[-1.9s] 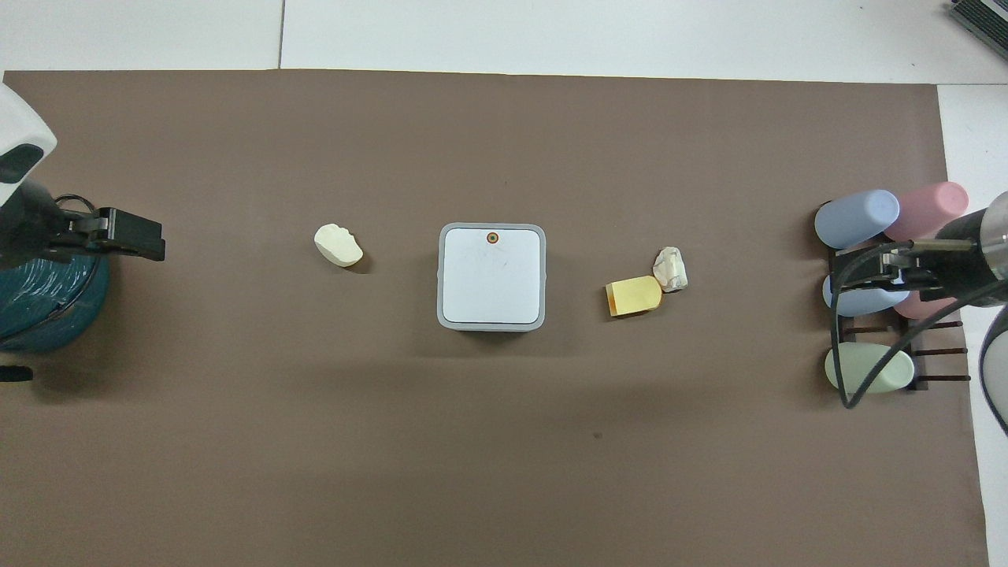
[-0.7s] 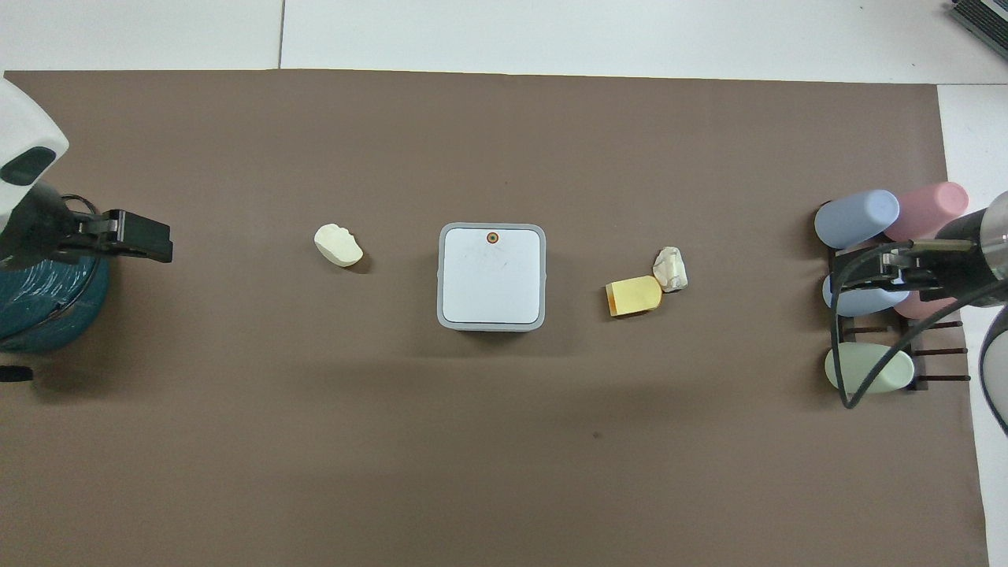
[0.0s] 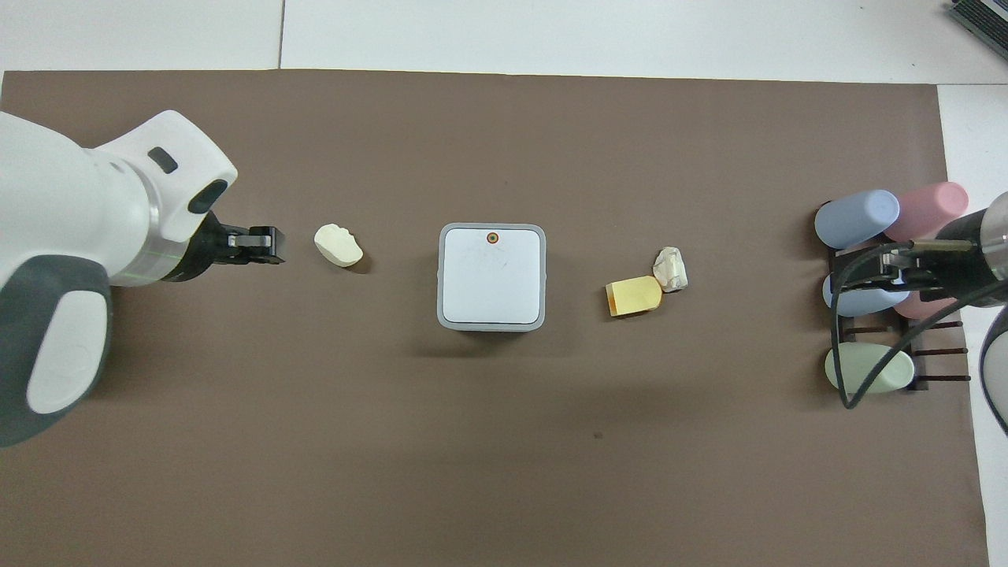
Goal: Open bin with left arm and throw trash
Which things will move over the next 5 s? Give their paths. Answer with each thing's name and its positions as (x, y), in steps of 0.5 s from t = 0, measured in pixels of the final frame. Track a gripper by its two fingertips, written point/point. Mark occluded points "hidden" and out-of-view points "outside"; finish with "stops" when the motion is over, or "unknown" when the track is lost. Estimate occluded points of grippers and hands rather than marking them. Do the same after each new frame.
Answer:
white bin lid: (491, 276) (491, 276) (491, 276) (491, 276) (491, 276) (491, 276) (491, 291) (491, 310) stops
crumpled white paper wad: (671, 269) (671, 269) (671, 269) (671, 269) (675, 270) (680, 269) (673, 253) (623, 238) (537, 249) hidden (498, 268)
robot's left gripper: (277, 251)/(228, 253) (390, 246)/(372, 249) (453, 232)/(437, 236) (479, 235)/(469, 238) (496, 247)/(485, 249) (499, 250)/(489, 252) (454, 228)/(441, 231) (369, 196)/(353, 198) (367, 208)/(314, 212) (361, 240)/(307, 240) (352, 247)/(314, 248)
robot's right gripper: (923, 289)/(837, 283) (912, 283)/(829, 277) (826, 269)/(756, 263) (749, 250)/(692, 244) (713, 261)/(669, 259) (690, 265)/(687, 265) (693, 242)/(692, 242) (632, 218)/(630, 218) (548, 236)/(547, 236) (502, 256)/(489, 250) (536, 263)/(478, 236)

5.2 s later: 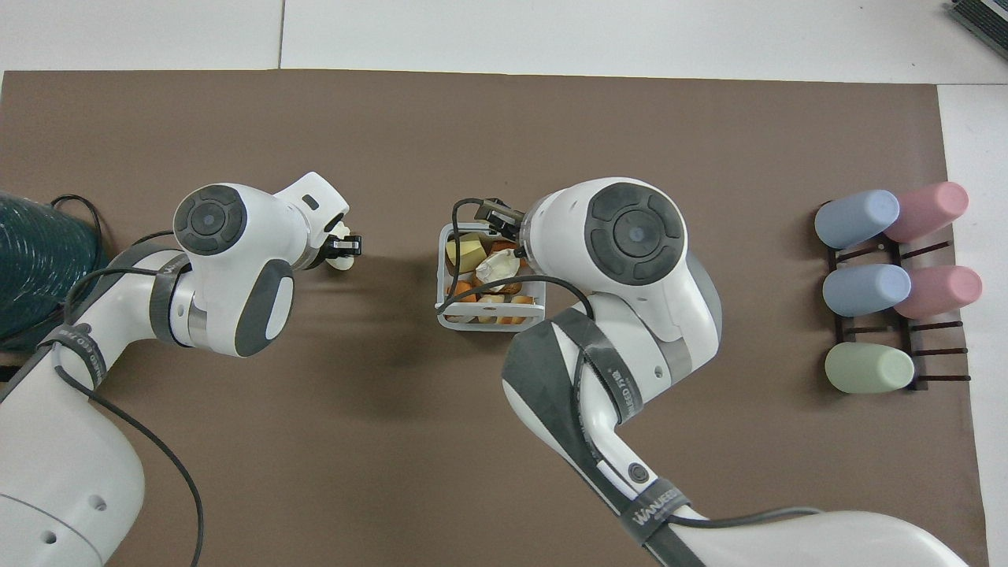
cream-white lump: (337, 247) (348, 225) (391, 214) hidden (480, 299) stops
yellow sponge wedge: hidden (633, 294) (633, 294) (632, 293) (630, 289) (614, 237) (525, 250) (485, 271) (501, 271) stops
robot's left gripper: (346, 247)/(324, 248) (348, 226)/(337, 227) (436, 234)/(429, 235) (502, 262)/(472, 266) (460, 229)/(398, 238) (225, 195)/(157, 196) (151, 238)/(76, 233) (149, 238)/(65, 231) (146, 232)/(61, 225) stops
robot's right gripper: (558, 253)/(500, 223) (644, 237)/(595, 200) (665, 299)/(620, 265) (666, 310)/(625, 276) (648, 290)/(634, 280) (638, 227)/(633, 223) (544, 231)/(540, 227) (506, 270)/(486, 250) (526, 276)/(483, 230) (616, 248)/(565, 208) (794, 270)/(724, 248)

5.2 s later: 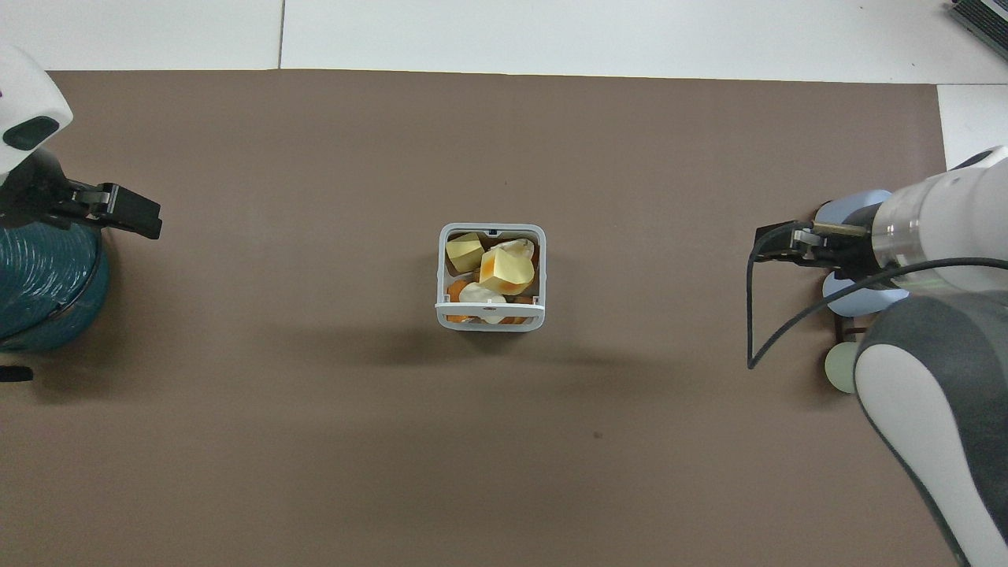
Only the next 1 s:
robot's right gripper: (838, 268)/(762, 253) (877, 258)/(794, 254) (889, 261)/(808, 261)

